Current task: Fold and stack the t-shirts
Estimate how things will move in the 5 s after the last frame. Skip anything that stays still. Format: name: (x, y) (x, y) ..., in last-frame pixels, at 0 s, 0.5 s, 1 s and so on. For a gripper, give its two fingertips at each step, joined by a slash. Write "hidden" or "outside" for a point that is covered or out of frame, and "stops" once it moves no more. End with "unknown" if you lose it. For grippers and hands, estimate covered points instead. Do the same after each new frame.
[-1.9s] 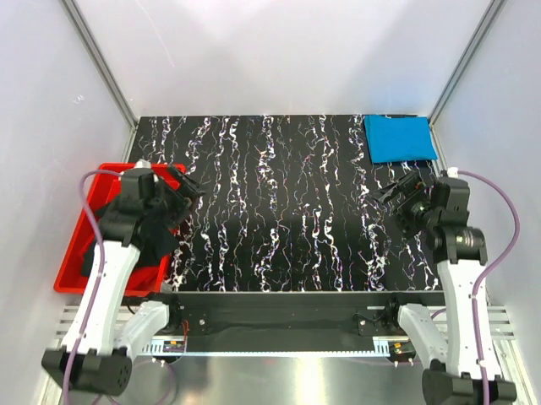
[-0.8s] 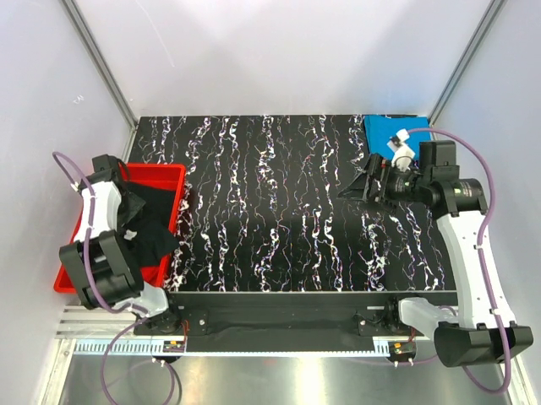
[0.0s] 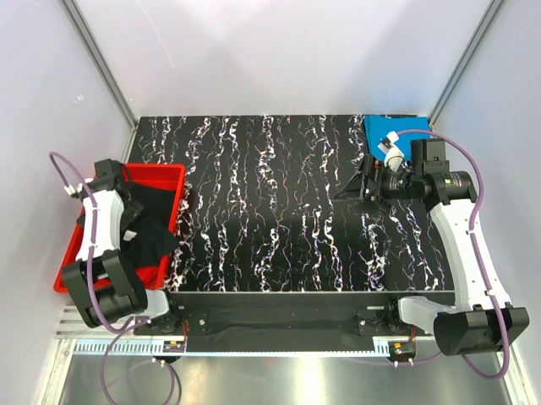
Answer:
black t-shirt: (132, 231) (132, 231) (132, 230) (133, 192) (135, 114) (213, 223) (259, 279) (260, 280) (260, 282) (260, 282) (252, 272)
robot's left gripper: (111, 243)/(130, 221) (119, 250)/(131, 237) (119, 236)/(119, 236) (96, 172)/(96, 172) (63, 28)/(63, 28) (183, 98)/(183, 98) (187, 191)/(209, 175) (179, 231)/(203, 219) (116, 207)/(137, 192) (118, 218)/(142, 205) (109, 219)/(135, 205)
robot's right gripper: (335, 198)/(352, 207) (334, 201)/(351, 210) (333, 204)/(349, 214) (325, 209)/(341, 218) (325, 208)/(341, 217) (327, 207)/(344, 217) (313, 220)/(333, 228) (278, 270)/(294, 263) (209, 271)/(224, 261) (214, 274)/(229, 268) (217, 264)/(217, 264)

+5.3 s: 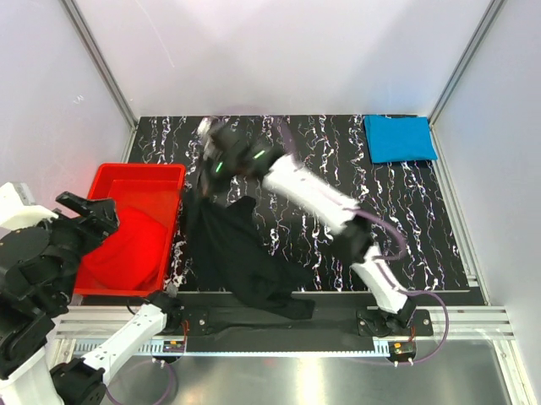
black t-shirt: (239, 255) (274, 196) (311, 230) (311, 230) (311, 230) (311, 230) (311, 230) (311, 230) (313, 228) (318, 224) (318, 224)
robot's left gripper: (85, 214)/(111, 197) (145, 200)/(168, 190) (211, 226)/(239, 225) (221, 259)/(243, 258) (219, 273)/(240, 270) (222, 269)/(243, 265) (218, 271)/(239, 268) (215, 273)/(235, 271) (216, 280)/(236, 280) (228, 278)/(241, 279) (235, 274)/(250, 275)
robot's right gripper: (196, 198)/(196, 198) (336, 145)/(336, 145) (353, 202)/(381, 212) (329, 216)/(347, 224) (312, 211)/(331, 214) (326, 198)/(337, 201) (324, 196)/(335, 199) (330, 197)/(335, 198) (335, 196)/(335, 196) (344, 183)/(344, 183) (342, 189)/(342, 189)

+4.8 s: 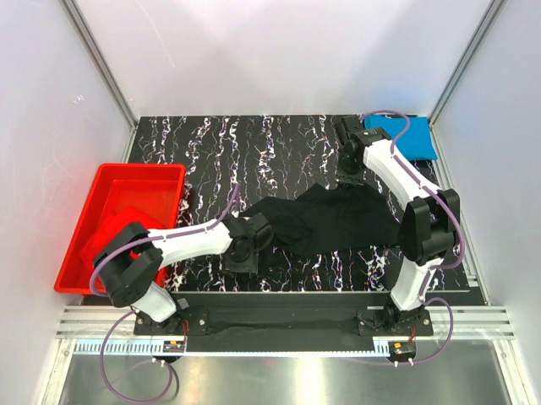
black t-shirt: (318, 224) (318, 224) (315, 226) (315, 226) (315, 225) (288, 172) (304, 144) (314, 117) (287, 90) (277, 67) (306, 135)
robot's left gripper: (234, 274)/(250, 275) (247, 276)/(248, 276) (230, 280)/(230, 280) (227, 281)/(227, 281) (221, 270)/(221, 270) (182, 142)/(182, 142) (147, 80)/(147, 80) (78, 45)/(78, 45) (129, 19)/(129, 19) (126, 21)/(126, 21) (55, 79)/(55, 79)
robot's right gripper: (343, 189)/(343, 189) (336, 192)/(345, 194) (333, 194)/(344, 196) (336, 196)/(339, 196) (349, 189)/(349, 189) (402, 105)/(402, 105) (466, 57)/(466, 57) (510, 29)/(510, 29) outside (450, 3)/(450, 3) outside

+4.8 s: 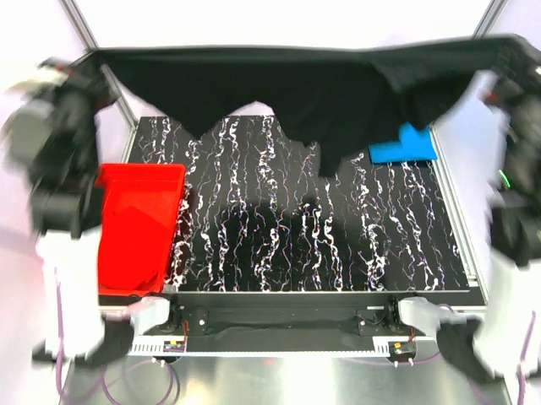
black t-shirt: (306, 91) (306, 223) (300, 217) (296, 209) (295, 185) (306, 132) (304, 248) (290, 244) (294, 210) (290, 211) (288, 218)
robot's left gripper: (89, 51)/(89, 51) (99, 90)/(99, 90) (194, 166)/(194, 166) (207, 134)/(207, 134) (191, 99)/(191, 99) (104, 96)/(104, 96) (93, 152)/(93, 152) (190, 154)/(190, 154) (206, 137)/(206, 137) (205, 132)/(205, 132) (203, 144)/(203, 144)
robot's right gripper: (523, 35)/(523, 35) (538, 80)/(538, 80) (405, 153)/(405, 153) (400, 134)/(400, 134) (420, 99)/(420, 99) (527, 107)/(527, 107) outside (422, 141)/(422, 141) (394, 126)/(394, 126) (384, 138)/(384, 138) (374, 175)/(374, 175)

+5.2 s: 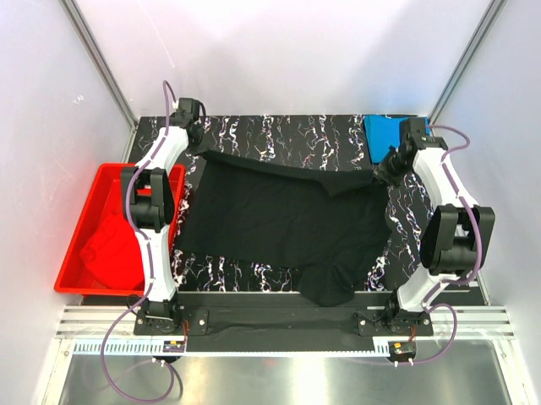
robot's left gripper: (201, 153)/(201, 153) (197, 167)/(197, 167) (197, 180)/(197, 180) (192, 184)/(203, 181) (198, 168)/(209, 165) (214, 170)/(220, 168) (213, 170)/(221, 167) (210, 168)/(225, 163) (236, 188)/(251, 186) (232, 189)/(246, 188) (229, 190)/(244, 189)
robot's right gripper: (371, 185)/(371, 185) (368, 205)/(368, 205) (367, 211)/(367, 211) (363, 212)/(371, 218) (374, 177)/(386, 185) (377, 176)/(380, 178) (385, 158)/(394, 163) (375, 199)/(382, 205) (358, 216)/(367, 224) (371, 217)/(371, 217) (371, 193)/(380, 197)

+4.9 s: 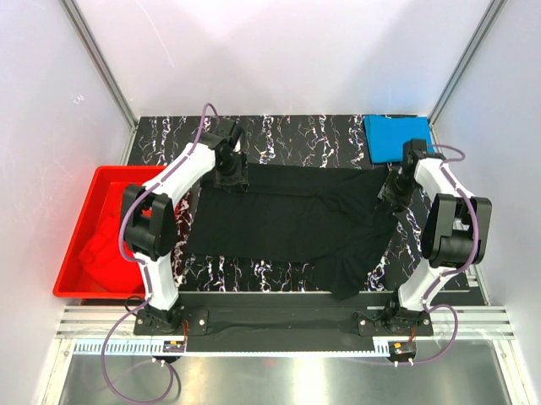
robot's left gripper: (230, 190)/(245, 189) (227, 192)/(242, 191) (225, 195)/(241, 194) (225, 195)/(240, 194) (224, 194)/(239, 193) (223, 194)/(238, 193) (220, 173)/(231, 171) (217, 182)/(227, 179) (219, 178)/(228, 174) stops
robot's right gripper: (377, 207)/(387, 212) (324, 191)/(333, 192) (327, 205)/(335, 206) (331, 210)/(334, 210) (326, 202)/(326, 202) (317, 209)/(327, 210) (368, 163)/(368, 163) (375, 170)/(375, 170) (384, 173)/(387, 175) (382, 168)/(389, 174) (388, 172)/(388, 172)

